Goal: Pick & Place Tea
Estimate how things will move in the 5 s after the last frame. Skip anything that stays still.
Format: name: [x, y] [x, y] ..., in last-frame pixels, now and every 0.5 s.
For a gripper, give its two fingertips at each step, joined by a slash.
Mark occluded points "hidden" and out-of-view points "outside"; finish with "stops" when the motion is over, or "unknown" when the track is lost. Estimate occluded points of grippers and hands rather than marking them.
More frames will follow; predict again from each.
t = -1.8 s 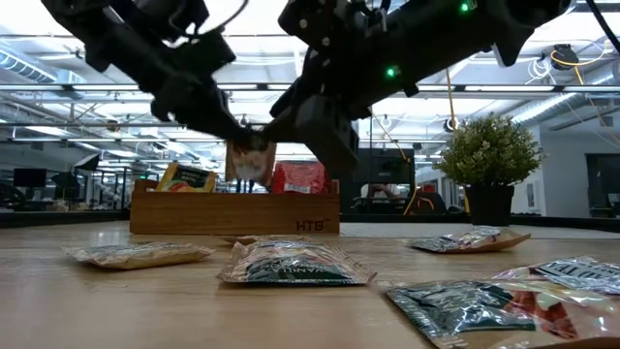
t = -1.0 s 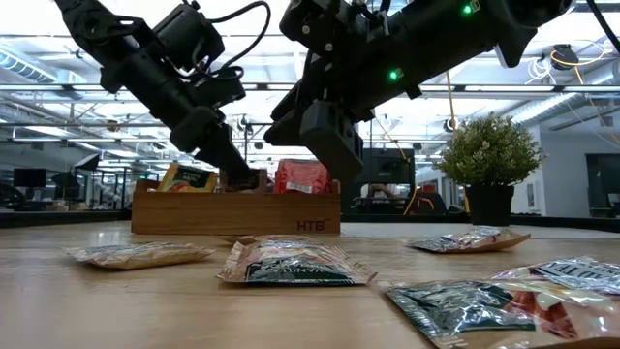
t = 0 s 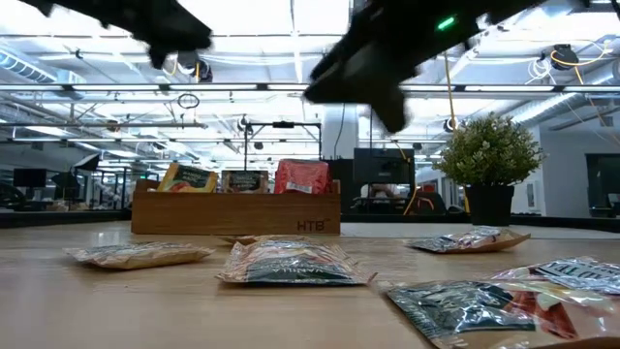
tan tea packet: [469, 240] [469, 240] [469, 240] [469, 240] [460, 240] [436, 235] [402, 182] [360, 67] [297, 89] [281, 80] [282, 83]
robot's left gripper: [219, 46]/[220, 37] outside outside outside outside outside outside outside outside [229, 17]/[226, 5] [274, 70]/[279, 43]
robot's right gripper: [302, 104]/[307, 88] outside outside [556, 274]/[515, 234] [510, 284]/[482, 250] [486, 299]/[484, 298] [435, 194]/[435, 194] [370, 85]/[370, 85] [302, 98]/[302, 98] [281, 90]/[281, 90] [282, 91]/[282, 91]

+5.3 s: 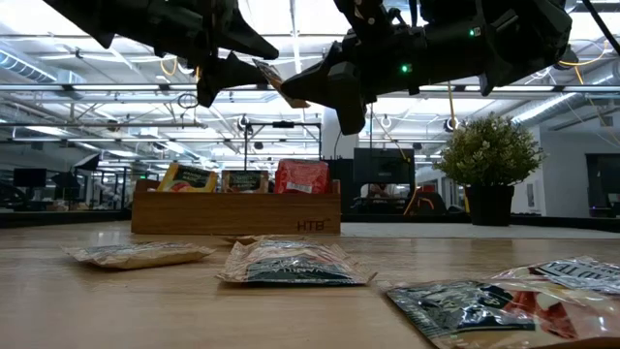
tan tea packet: [281, 84] [266, 75] [254, 88] [246, 135] [240, 175] [242, 188] [247, 198] stops
robot's left gripper: [276, 76]/[281, 54] [278, 65]/[278, 64] [237, 68]/[237, 68] [245, 142]/[245, 142] [252, 163]/[252, 163] [253, 173]/[252, 174] [263, 151]/[261, 156] [271, 52]/[270, 48] [246, 35]/[245, 27] [245, 46]/[244, 39] [245, 49]/[244, 42]
robot's right gripper: [282, 93]/[282, 93] [282, 95]/[282, 95] [290, 126]/[290, 125] [309, 127]/[310, 127] [311, 130]/[311, 130] [312, 133]/[312, 133] [313, 136]/[314, 135] [317, 130]/[317, 129] [343, 165]/[331, 158] [296, 247]/[278, 220] [303, 258]/[295, 250]

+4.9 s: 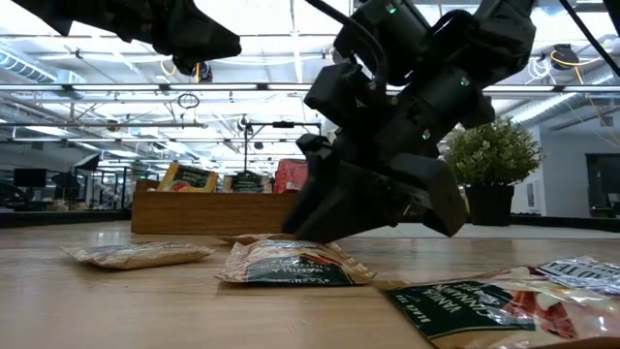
tan tea packet: [264, 240] [267, 192] [269, 143] [271, 123] [272, 111] [269, 97] [265, 93] [246, 109] [240, 159] [242, 180] [244, 191]
robot's left gripper: [245, 49]/[244, 42] [245, 49]/[244, 41] [244, 55]/[244, 43] [251, 100]/[256, 75] [253, 106]/[259, 84] [254, 107]/[259, 84] [261, 84]/[261, 82] [241, 93]/[241, 93] [241, 142]/[241, 142] [251, 173]/[251, 173] [254, 167]/[254, 167]
robot's right gripper: [304, 258]/[293, 247] [295, 267]/[295, 267] [296, 145]/[296, 145] [295, 130]/[295, 130] [294, 116]/[294, 116] [293, 108]/[293, 108] [287, 105]/[287, 105] [317, 107]/[317, 107] [398, 116]/[398, 116] [423, 143]/[423, 143] [423, 144]/[423, 144]

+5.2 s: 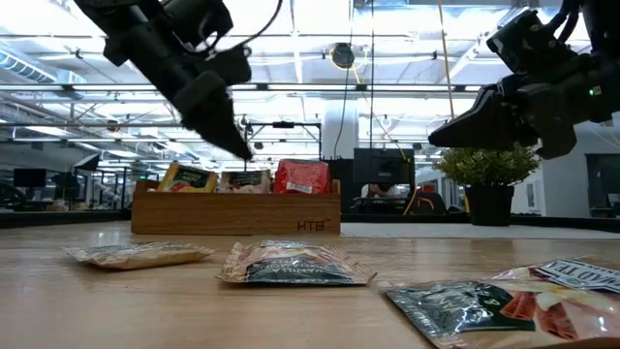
robot's left gripper: [254, 161]/[255, 160] [246, 140]/[246, 140] [246, 191]/[246, 191] [242, 197]/[242, 197] [238, 212]/[238, 212] [244, 208]/[244, 208] [252, 208]/[252, 208] [249, 241]/[249, 242] [255, 206]/[255, 206] [255, 205]/[255, 207] [238, 195]/[238, 196]

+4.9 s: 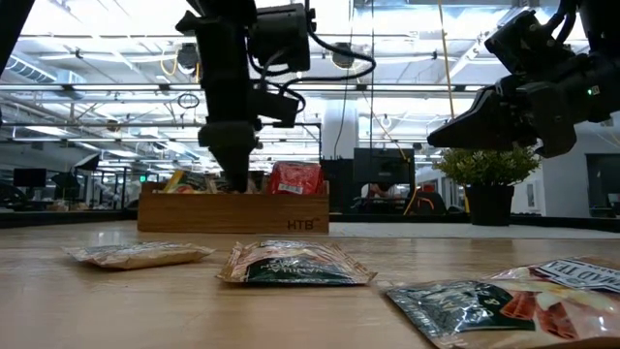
tan tea packet: [528, 305] [528, 305] [528, 305] [528, 305] [528, 305] [528, 305] [528, 305] [529, 297] [538, 275] [606, 299] [610, 300]
robot's left gripper: [246, 191]/[246, 193] [225, 209]/[224, 210] [243, 220]/[243, 221] [241, 215]/[241, 216] [257, 201]/[257, 203] [309, 81]/[311, 79] outside stops
robot's right gripper: [421, 145]/[421, 145] [422, 145]/[422, 145] [422, 145]/[422, 145] [422, 145]/[422, 145] [422, 145]/[422, 145] [427, 145]/[427, 145] outside/[525, 120] outside/[499, 260] [582, 333]/[503, 273] [483, 229]/[439, 188] outside/[612, 103]

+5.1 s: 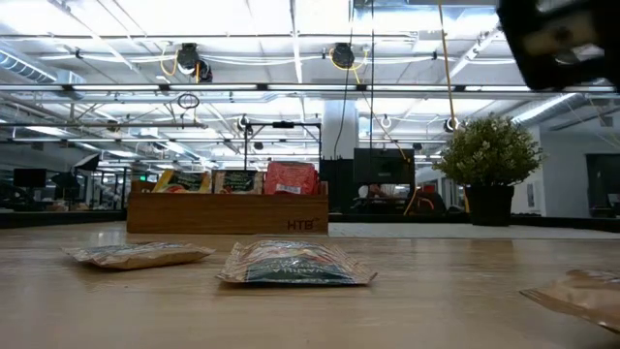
tan tea packet: [610, 301] [493, 273] [416, 250] [405, 246] [408, 246] [410, 246] [428, 245] [475, 255] [468, 254] [420, 244] [383, 236]
robot's right gripper: outside outside/[531, 303] [375, 189]/[362, 157] [362, 249]/[354, 230] [452, 236]/[439, 227] [333, 211]/[326, 202] [409, 270]/[402, 261] [455, 224]/[443, 227] [510, 282]/[440, 248] [491, 303]/[439, 279] [457, 315]/[445, 310]

